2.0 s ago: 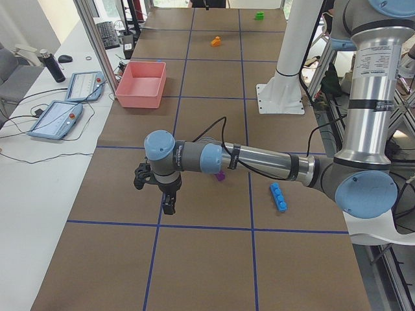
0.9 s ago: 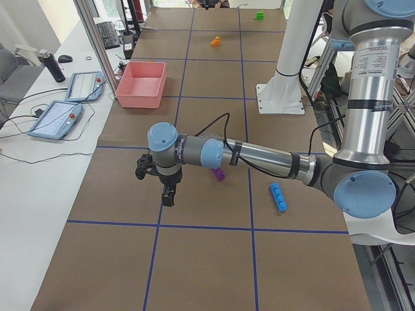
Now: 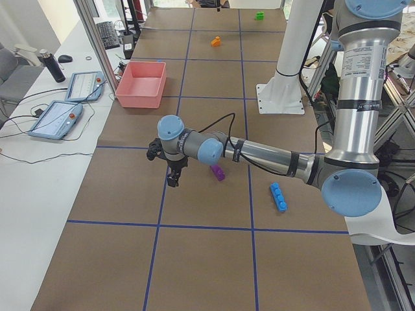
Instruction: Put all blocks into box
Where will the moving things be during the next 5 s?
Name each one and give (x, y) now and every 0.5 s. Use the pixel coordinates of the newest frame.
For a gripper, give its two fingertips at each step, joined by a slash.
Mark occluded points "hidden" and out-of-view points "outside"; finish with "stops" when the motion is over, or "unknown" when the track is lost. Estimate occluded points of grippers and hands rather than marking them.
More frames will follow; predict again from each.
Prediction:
green block: (259, 16) (259, 16) (259, 16) (259, 16) (258, 16) (250, 16) (230, 16) (210, 16) (193, 21) (178, 30) (163, 38)
robot's left gripper: (176, 185)/(184, 167) (176, 182)/(184, 165) (175, 179)/(184, 161) (175, 176)/(184, 159) (175, 175)/(184, 158) (182, 167)/(193, 152) (216, 165)/(228, 153) (245, 173)/(260, 164) (264, 185)/(281, 179) (272, 190)/(288, 184) (275, 192)/(285, 189)
robot's right gripper: (218, 12)/(216, 7) (239, 13)/(236, 8) (253, 14)/(251, 10) (259, 16)/(257, 11) (259, 17)/(259, 15) (250, 16)/(250, 14) (227, 12)/(226, 11) (206, 16)/(207, 15) (193, 24)/(193, 23) (175, 35)/(176, 33) (161, 40)/(163, 38)

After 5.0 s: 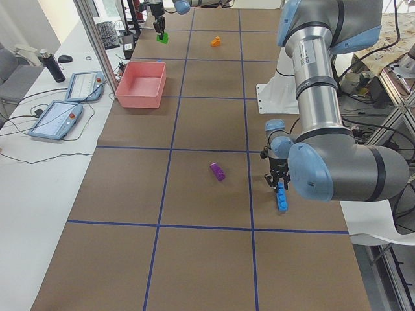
green block: (162, 38) (156, 47) (154, 63) (152, 79) (151, 88) stops
orange block: (216, 41) (216, 41) (216, 41) (216, 41) (216, 41) (216, 41) (216, 41) (216, 42) (215, 42) (204, 42) (194, 42)
long blue block: (281, 197) (277, 195) (241, 161) (203, 124) (173, 101) (152, 94) (137, 89) hidden hidden hidden hidden
robot's left gripper: (275, 192)/(285, 189) (268, 187)/(274, 185) (241, 159)/(245, 156) (196, 121)/(200, 119) (167, 87)/(170, 84) (142, 73)/(144, 69) (130, 74)/(134, 66) (130, 74)/(135, 64) (130, 74)/(135, 63) (136, 80)/(142, 69) (151, 115)/(160, 105)
robot's right gripper: (161, 40)/(162, 39) (152, 52)/(154, 51) (149, 64)/(151, 62) (150, 67)/(157, 61) (160, 51)/(165, 47) (178, 37)/(180, 34) (200, 33)/(201, 29) (215, 44)/(214, 40) (220, 45)/(217, 40) (219, 41)/(218, 39) (197, 42)/(197, 41)

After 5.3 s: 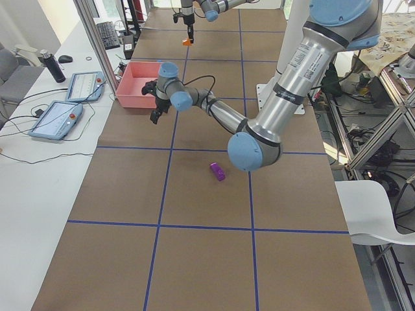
orange block: (188, 42) (156, 49) (146, 58) (149, 68) (152, 77) stops
purple block: (217, 172) (217, 172) (218, 171) (220, 171) (222, 170) (205, 145) (187, 118) (170, 96) (156, 89) (143, 82) (140, 86)
robot's left gripper: (163, 144)/(175, 136) (185, 174)/(200, 165) (200, 172)/(215, 164) (213, 174)/(228, 166) (216, 175)/(228, 169) (205, 155)/(211, 152) (178, 114)/(183, 112) (167, 100)/(172, 97) (150, 92)/(155, 89) (137, 86)/(141, 82) (139, 84)/(142, 80)
robot's right gripper: (181, 46)/(182, 44) (155, 52)/(158, 50) (146, 63)/(149, 61) (147, 71)/(153, 67) (145, 68)/(153, 62) (147, 62)/(153, 55) (155, 61)/(159, 54) (158, 65)/(161, 58) (160, 68)/(162, 63) (157, 65)/(158, 62) (143, 53)/(145, 51)

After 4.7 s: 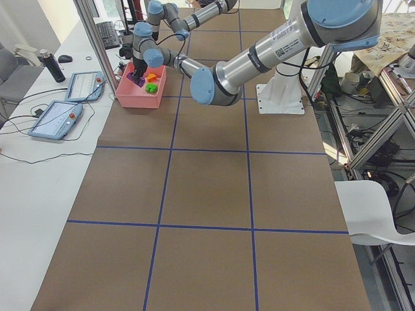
purple block: (136, 79) (143, 93) (147, 96) stops
robot's left gripper: (136, 84)/(140, 81) (136, 84)/(143, 77) (123, 89)/(133, 79) (111, 123)/(122, 111) (110, 166)/(122, 150) (125, 182)/(136, 163) (154, 181)/(163, 161) (176, 196)/(181, 176) (181, 202)/(186, 181) (181, 200)/(186, 179) (178, 199)/(186, 178)
robot's right gripper: (150, 58)/(151, 56) (141, 54)/(143, 51) (143, 62)/(146, 58) (148, 55)/(153, 50) (162, 27)/(166, 23) (179, 9)/(180, 4) (195, 2)/outside (201, 2)/outside (203, 2)/outside (204, 3)/outside (204, 6)/outside

